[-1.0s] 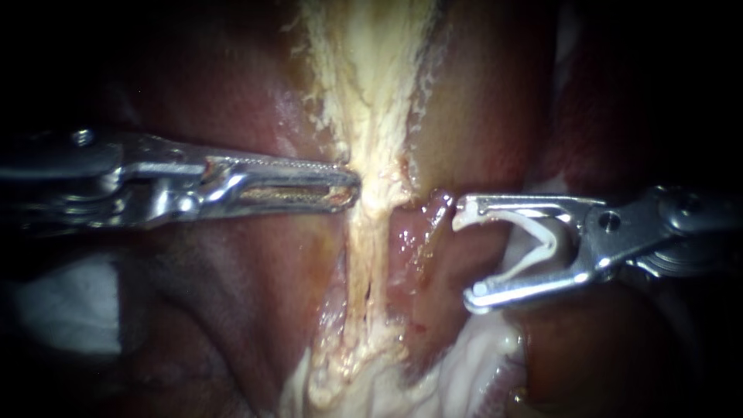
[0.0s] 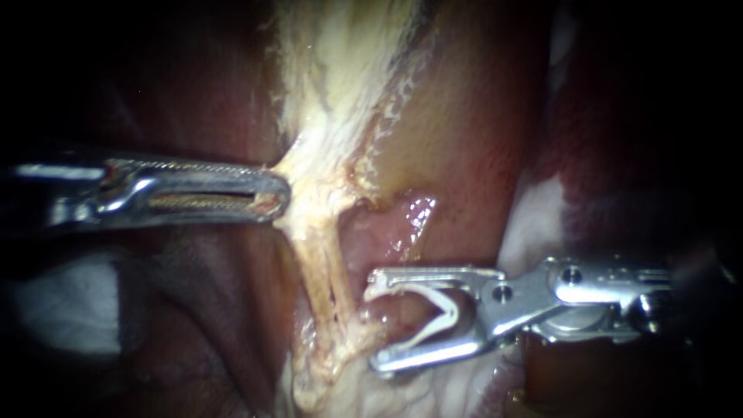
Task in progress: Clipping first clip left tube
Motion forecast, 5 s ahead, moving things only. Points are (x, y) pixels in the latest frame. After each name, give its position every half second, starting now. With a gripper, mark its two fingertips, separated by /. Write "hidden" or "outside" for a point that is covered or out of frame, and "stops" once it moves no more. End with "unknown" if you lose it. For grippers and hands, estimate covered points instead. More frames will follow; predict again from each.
white surgical clip: (416, 317) (390, 323) (365, 329) (347, 332) (332, 333) (323, 333) (323, 340) (315, 359) (299, 361) (292, 350) (293, 345)
right gripper: (369, 279)/(375, 365) (347, 286)/(351, 369) (325, 293)/(328, 373) (308, 297)/(309, 376) (294, 298)/(293, 377) (286, 299)/(284, 376) (284, 306)/(288, 385) (271, 331)/(284, 406) (252, 336)/(265, 404) (247, 345)/(254, 376) (250, 344)/(254, 361)

